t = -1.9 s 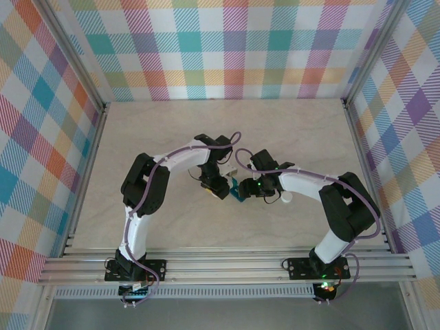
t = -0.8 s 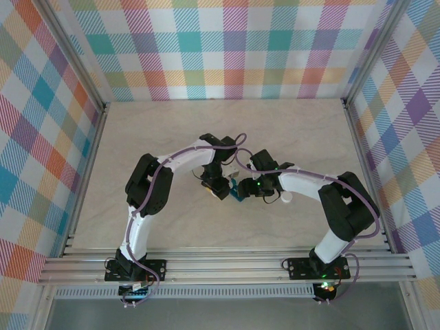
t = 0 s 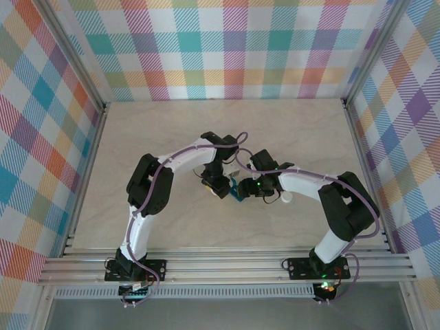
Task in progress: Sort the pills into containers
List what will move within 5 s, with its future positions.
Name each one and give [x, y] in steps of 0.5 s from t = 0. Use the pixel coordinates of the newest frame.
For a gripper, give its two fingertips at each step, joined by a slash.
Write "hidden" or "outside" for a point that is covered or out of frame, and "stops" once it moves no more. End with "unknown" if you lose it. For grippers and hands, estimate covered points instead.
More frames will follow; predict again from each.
white pill bottle with orange label: [220, 186] [220, 187] [220, 186] [221, 185] [221, 183] [220, 185] [220, 183] [222, 182] [224, 176] [233, 158] [240, 138]
robot's left gripper: [213, 192]/[220, 198] [212, 193]/[219, 199] [212, 192]/[219, 199] [213, 191]/[220, 198] [213, 188]/[220, 194] [211, 190]/[218, 196] [211, 191]/[217, 197] [212, 187]/[219, 194] [215, 180]/[222, 186] [227, 160]/[235, 167] [239, 137]/[247, 144]
robot's right gripper: [241, 193]/[255, 192] [241, 193]/[255, 192] [241, 193]/[255, 192] [241, 193]/[255, 192] [240, 193]/[254, 192] [240, 193]/[254, 192] [240, 193]/[254, 192] [241, 194]/[255, 194] [244, 184]/[259, 185] [270, 182]/[288, 186] [278, 189]/[298, 192]

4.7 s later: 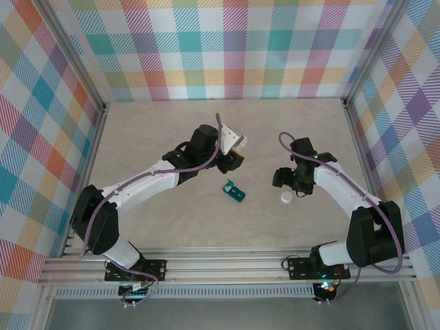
white pill bottle with orange label: [238, 148] [241, 131] [238, 131] [237, 132] [240, 137] [244, 142] [248, 145] [250, 146] [250, 147] [250, 150] [250, 152]
white bottle cap: [287, 197] [287, 197] [287, 197] [287, 197] [280, 164] [273, 132] [268, 135] [264, 138] [262, 141] [261, 144] [260, 148]
robot's left gripper: [234, 149]/[241, 156] [239, 133]/[247, 140] [237, 134]/[245, 141] [236, 135]/[244, 142] [237, 136]/[244, 143] [244, 142]/[249, 150] [250, 147]/[253, 155] [251, 148]/[254, 157] [253, 149]/[255, 158] [253, 155]/[254, 163] [253, 157]/[253, 165]
robot's right gripper: [277, 184]/[297, 188] [278, 193]/[297, 195] [279, 195]/[294, 197] [281, 197]/[291, 198] [275, 171]/[284, 173] [268, 129]/[277, 130] [265, 134]/[272, 136] [262, 136]/[268, 138] [261, 140]/[266, 142] [260, 145]/[265, 146] [260, 147]/[265, 148]

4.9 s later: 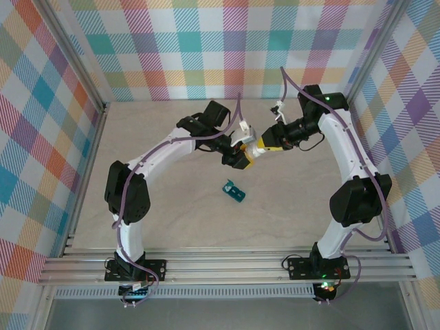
white pill bottle with orange label: [250, 152] [250, 154] [250, 153] [251, 149] [252, 145] [251, 143] [252, 122] [253, 110] [252, 108] [252, 113] [252, 118]
white bottle cap: [260, 147] [259, 150] [258, 149] [260, 144] [261, 140] [258, 135] [258, 113] [257, 100] [256, 98] [256, 103] [256, 108]
robot's left gripper: [253, 157]/[253, 165] [251, 158]/[252, 166] [250, 157]/[252, 165] [254, 149]/[257, 158] [254, 147]/[257, 156] [253, 145]/[257, 153] [256, 132]/[260, 139] [257, 109]/[261, 116] [257, 112]/[261, 119] [258, 120]/[260, 128] [258, 121]/[261, 129]
robot's right gripper: [260, 146]/[265, 148] [258, 149]/[263, 151] [255, 147]/[260, 152] [252, 141]/[261, 150] [261, 128]/[270, 140] [275, 133]/[283, 144] [280, 135]/[290, 146] [284, 126]/[295, 136] [287, 102]/[298, 108] [262, 96]/[274, 99] [254, 99]/[266, 100]

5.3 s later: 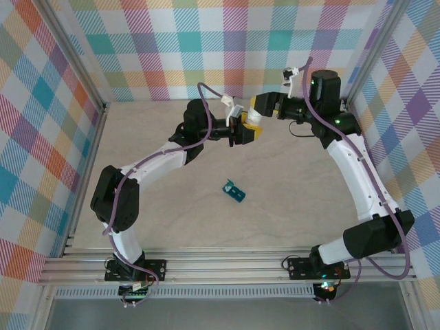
robot's right gripper: [252, 101]/[263, 101] [249, 105]/[258, 104] [250, 107]/[257, 106] [251, 107]/[257, 106] [251, 108]/[257, 106] [250, 114]/[258, 112] [249, 114]/[259, 113] [247, 121]/[263, 120] [264, 117]/[285, 115] [253, 106]/[269, 107] [249, 108]/[262, 108]

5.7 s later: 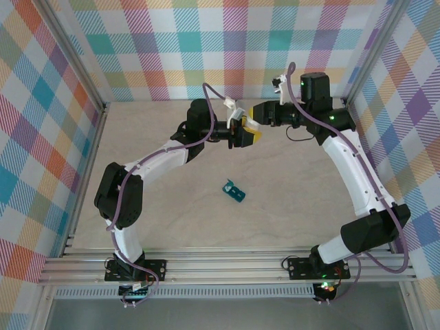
robot's right gripper: [250, 113]/[257, 111] [251, 116]/[258, 114] [249, 119]/[258, 118] [250, 118]/[260, 118] [248, 126]/[267, 126] [266, 120]/[285, 121] [253, 110]/[268, 115] [252, 106]/[266, 111] [250, 106]/[263, 110] [251, 110]/[262, 115] [244, 113]/[255, 117]

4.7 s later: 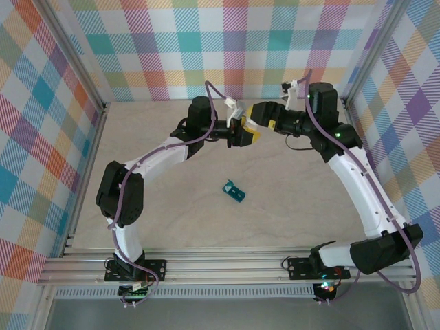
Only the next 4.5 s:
robot's right gripper: [248, 113]/[259, 117] [250, 108]/[263, 113] [250, 105]/[264, 110] [248, 106]/[261, 111] [244, 110]/[256, 114] [249, 107]/[262, 111] [255, 107]/[270, 108] [251, 111]/[265, 110] [251, 113]/[259, 112] [251, 116]/[259, 117]

